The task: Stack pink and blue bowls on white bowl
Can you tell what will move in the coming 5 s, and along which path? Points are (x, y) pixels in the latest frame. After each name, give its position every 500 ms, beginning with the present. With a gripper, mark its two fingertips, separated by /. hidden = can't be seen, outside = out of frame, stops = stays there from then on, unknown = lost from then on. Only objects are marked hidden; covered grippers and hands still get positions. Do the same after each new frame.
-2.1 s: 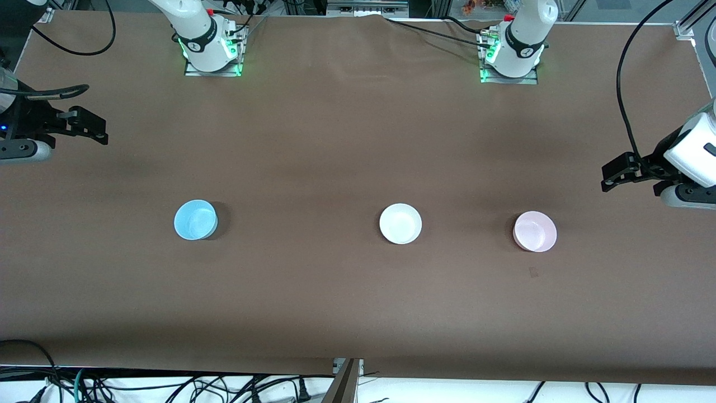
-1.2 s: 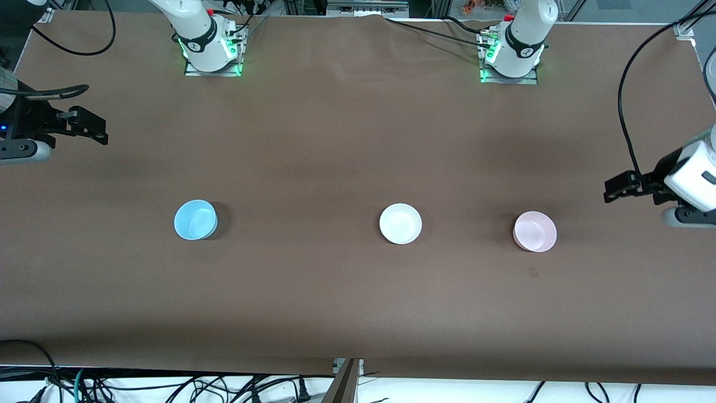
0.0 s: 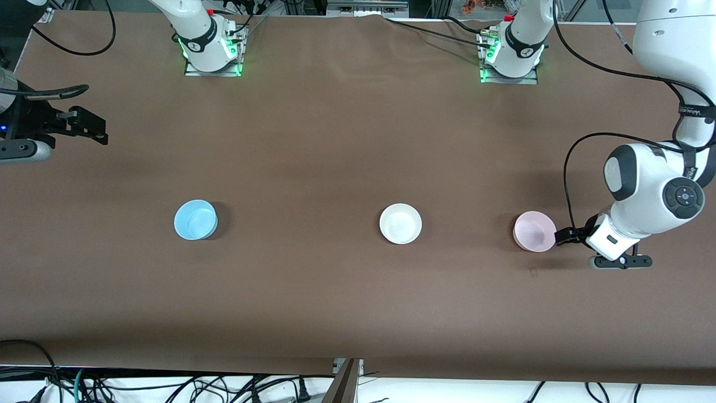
pink bowl: (535, 232) (535, 232) (535, 232) (535, 232) (535, 232) (535, 232) (535, 232) (534, 231) (534, 228) (504, 234) (470, 241)
robot's left gripper: (557, 243)/(589, 242) (547, 236)/(577, 235) (543, 229)/(570, 228) (540, 223)/(564, 222) (542, 224)/(557, 223) (547, 226)/(555, 226) (547, 228)/(555, 227) (547, 228)/(553, 228) (550, 228)/(551, 228) (534, 240)/(535, 240) (487, 236)/(487, 236)

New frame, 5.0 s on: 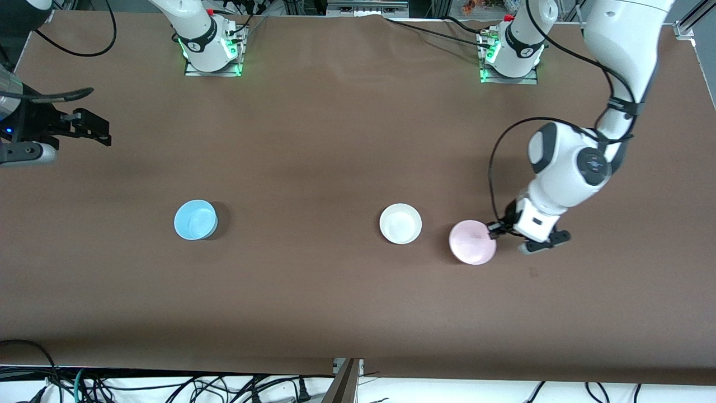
pink bowl: (472, 242) (429, 228) (408, 219) (401, 217) (401, 217) (401, 219) stops
blue bowl: (196, 219) (196, 219) (196, 219) (196, 219) (196, 219) (198, 222) (201, 224) (214, 221) (241, 215) (266, 212) (296, 210)
robot's left gripper: (489, 237)/(490, 237) (442, 220)/(443, 220) (423, 210)/(424, 210) (416, 210)/(417, 209) (416, 210)/(417, 210) (415, 212)/(416, 212) (415, 214)/(416, 214) (416, 215)/(417, 215) (417, 216)/(417, 215) (416, 216)/(418, 215) (416, 221)/(419, 220)
robot's right gripper: (60, 145)/(107, 142) (91, 184)/(132, 180) (123, 217)/(157, 215) (147, 224)/(176, 225) (155, 229)/(183, 230) (167, 228)/(184, 229) (178, 228)/(179, 228) (190, 223)/(191, 223) (220, 217)/(221, 217) (247, 213)/(247, 213) (272, 212)/(272, 212)

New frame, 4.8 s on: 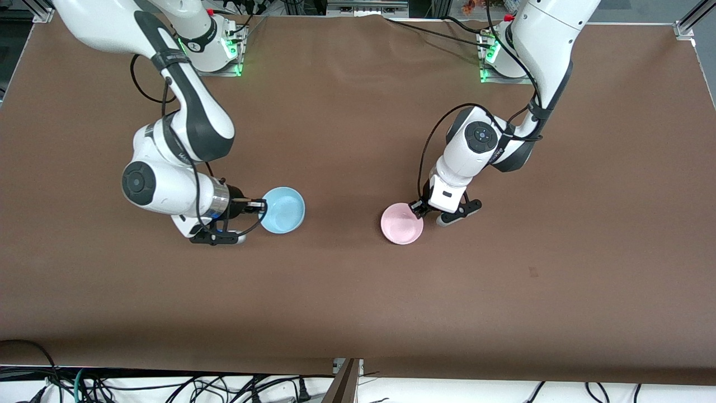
blue bowl: (281, 210) (328, 210) (368, 211) (393, 217) (399, 222) stops
robot's left gripper: (415, 218)/(419, 216) (426, 232)/(429, 231) (474, 238)/(477, 236) (563, 232)/(567, 231) (615, 191)/(622, 190) (621, 172)/(628, 172) (612, 183)/(626, 183) (604, 185)/(643, 185) (604, 185)/(648, 186) stops
robot's right gripper: (261, 211)/(262, 211) (307, 208)/(308, 209) (352, 207)/(352, 207) (375, 212)/(376, 212) (381, 217)/(381, 217) (384, 215)/(384, 215) (376, 214)/(389, 217) (332, 219)/(364, 223) (224, 216)/(263, 211) (104, 158)/(150, 157) (37, 115)/(88, 117)

